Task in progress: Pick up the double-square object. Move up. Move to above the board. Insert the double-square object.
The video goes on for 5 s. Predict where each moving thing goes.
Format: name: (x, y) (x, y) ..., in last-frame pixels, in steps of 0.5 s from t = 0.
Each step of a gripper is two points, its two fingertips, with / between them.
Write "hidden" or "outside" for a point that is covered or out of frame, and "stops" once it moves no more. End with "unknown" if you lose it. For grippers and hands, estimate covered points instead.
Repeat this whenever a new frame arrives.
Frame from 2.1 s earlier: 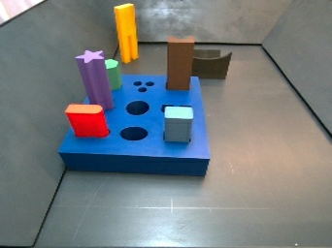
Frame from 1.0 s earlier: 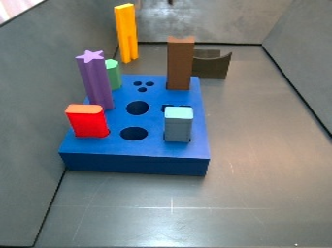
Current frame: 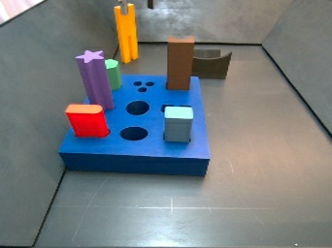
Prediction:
yellow two-pronged block: (127, 33) (127, 33) (127, 33) (127, 33) (127, 33) (127, 33) (127, 32) (127, 32) (126, 32) (128, 28) (129, 16)
gripper: (150, 10)/(128, 15) (143, 14)/(120, 19) (141, 13)/(119, 18) (141, 17)/(121, 24) (141, 22)/(122, 29) (139, 23)/(118, 30) (136, 22)/(115, 29) (128, 23)/(119, 26) (129, 24)/(119, 27) (130, 20)/(120, 23) (129, 4)/(118, 7)

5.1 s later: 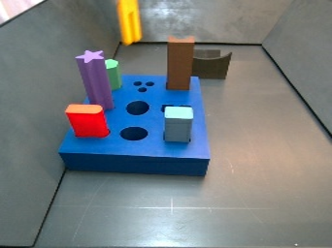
yellow two-pronged block: (129, 13) (143, 0) (146, 0) (151, 0) (159, 0) (169, 15) (179, 34) (186, 52) (182, 64) (179, 66) (180, 66)
gripper: outside/(121, 2) outside outside outside outside outside (207, 11)/(181, 10) (198, 45)/(175, 44) (196, 56)/(174, 55) (192, 58)/(169, 57) (194, 57)/(171, 56)

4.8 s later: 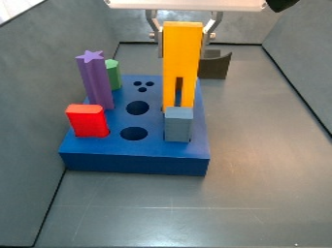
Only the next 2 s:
yellow two-pronged block: (181, 66) (178, 65) (177, 65) (175, 80) (175, 90)
gripper: (194, 57)/(171, 57) (192, 56)/(169, 56) (191, 56)/(168, 56) (188, 72)/(166, 72) (187, 80)/(166, 79)

